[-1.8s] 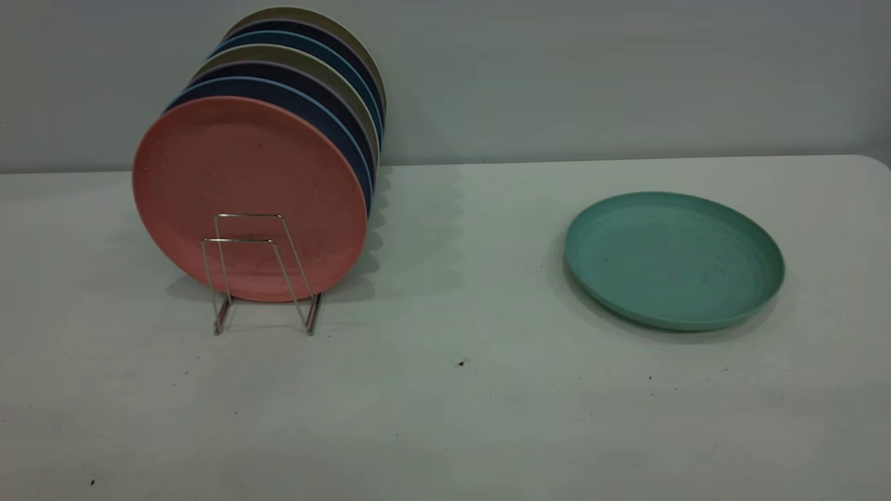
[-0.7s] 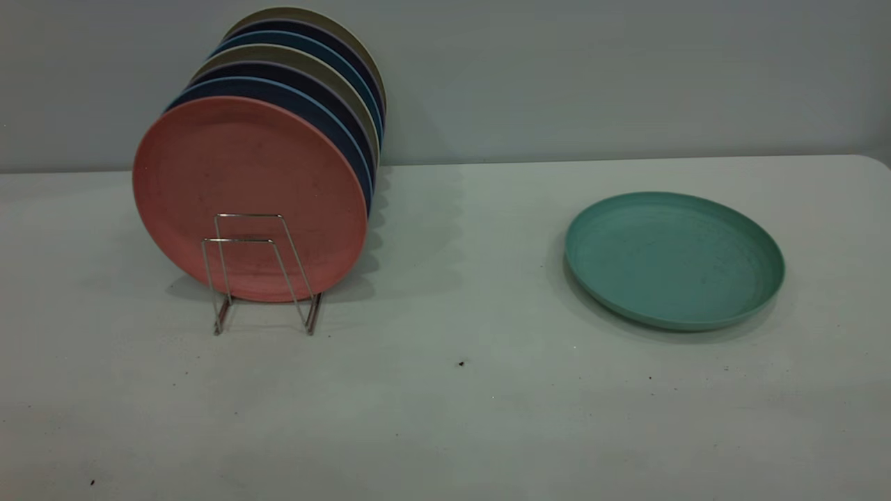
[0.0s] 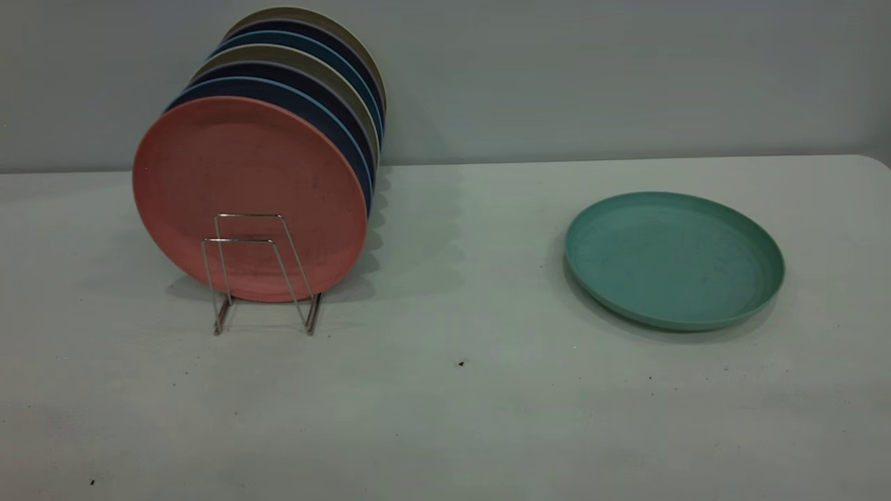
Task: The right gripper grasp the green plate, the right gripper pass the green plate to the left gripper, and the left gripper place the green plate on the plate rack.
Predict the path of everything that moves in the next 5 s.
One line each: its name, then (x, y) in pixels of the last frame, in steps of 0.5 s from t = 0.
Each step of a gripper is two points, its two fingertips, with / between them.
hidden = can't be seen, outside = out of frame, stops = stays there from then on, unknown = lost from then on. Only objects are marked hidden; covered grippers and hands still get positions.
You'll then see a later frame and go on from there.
green plate: (674, 260) (674, 260) (674, 260) (674, 260) (674, 260) (674, 260) (663, 259) (653, 271) (610, 264) (562, 255) (545, 252)
robot's left gripper: outside outside outside (124, 133)/(177, 120) (371, 174)/(422, 163) (393, 182)/(442, 169) (393, 181)/(442, 169) (395, 185)/(444, 170) (416, 222)/(464, 199) (433, 258)/(480, 234) (436, 253)/(443, 250)
robot's right gripper: outside outside outside (751, 195)/(801, 212) (768, 208)/(811, 229) (775, 242)/(811, 262) (735, 255)/(765, 272) (744, 262)/(745, 262) (697, 236)/(697, 236) (641, 239)/(642, 240) (625, 239)/(626, 241)

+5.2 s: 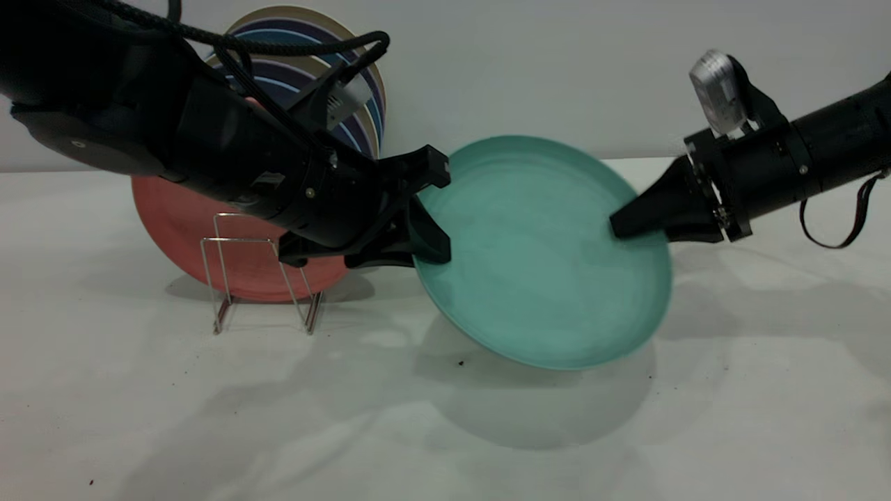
green plate: (543, 252) (531, 209) (315, 50) (148, 23) (78, 71) (149, 86) (192, 118) (194, 109) (197, 115) (205, 153) (213, 191)
robot's left gripper: (439, 254)/(445, 251) (424, 203)/(428, 201) outside outside outside outside (173, 9)/(172, 14) outside outside (172, 30)/(172, 36) (189, 76)/(188, 88)
robot's right gripper: (620, 226)/(624, 233) (692, 39)/(709, 76) outside outside outside outside outside stops

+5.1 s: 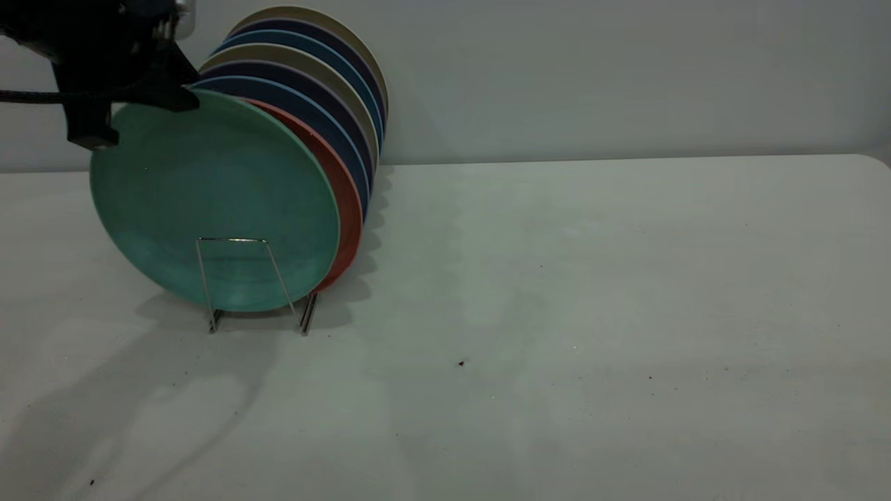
green plate: (214, 200) (220, 204) (223, 206) (232, 223) stops
robot's left gripper: (194, 77)/(193, 98) (198, 59)/(202, 104) (198, 66)/(204, 109) (195, 86)/(207, 130) (173, 76)/(190, 121) outside outside outside outside outside outside

